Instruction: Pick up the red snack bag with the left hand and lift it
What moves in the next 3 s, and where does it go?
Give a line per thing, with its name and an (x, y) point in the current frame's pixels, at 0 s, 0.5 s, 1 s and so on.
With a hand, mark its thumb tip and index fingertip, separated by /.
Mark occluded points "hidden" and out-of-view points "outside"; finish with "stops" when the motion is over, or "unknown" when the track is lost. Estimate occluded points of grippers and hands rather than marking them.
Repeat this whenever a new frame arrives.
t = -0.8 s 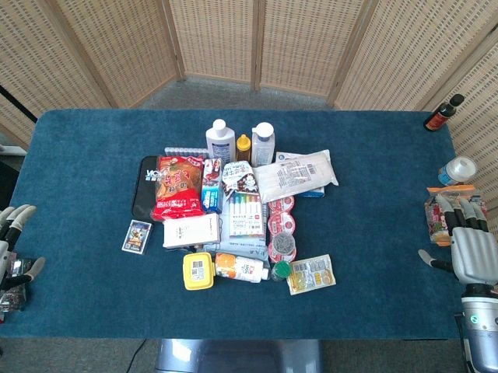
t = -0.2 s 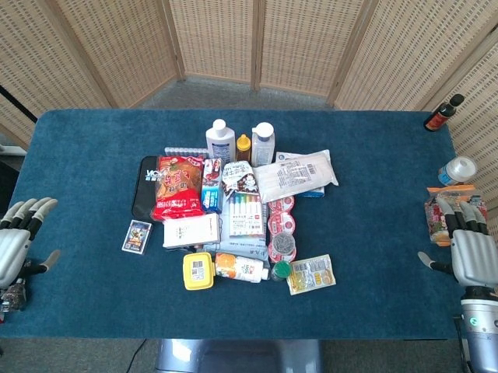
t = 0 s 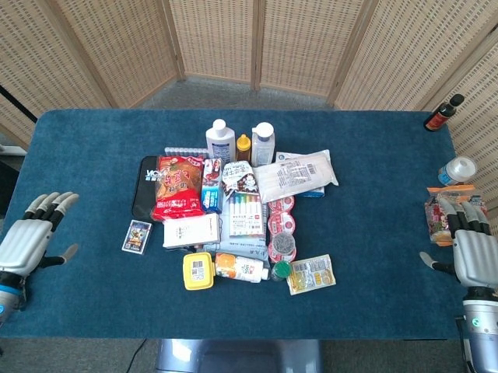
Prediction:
red snack bag: (178, 187) (178, 187) (179, 187) (180, 188) (175, 191) (158, 177) (136, 144)
left hand: (76, 246)/(78, 196) (122, 230)/(130, 181) (160, 217)/(172, 170) (177, 210)/(185, 171) (174, 204)/(176, 180) (157, 188)/(156, 168) (129, 163)/(130, 135)
right hand: (421, 253)/(440, 198) (424, 253)/(445, 199) (428, 254)/(450, 199) (431, 254)/(454, 199) (432, 253)/(456, 199) (429, 254)/(453, 199) (428, 255)/(451, 201)

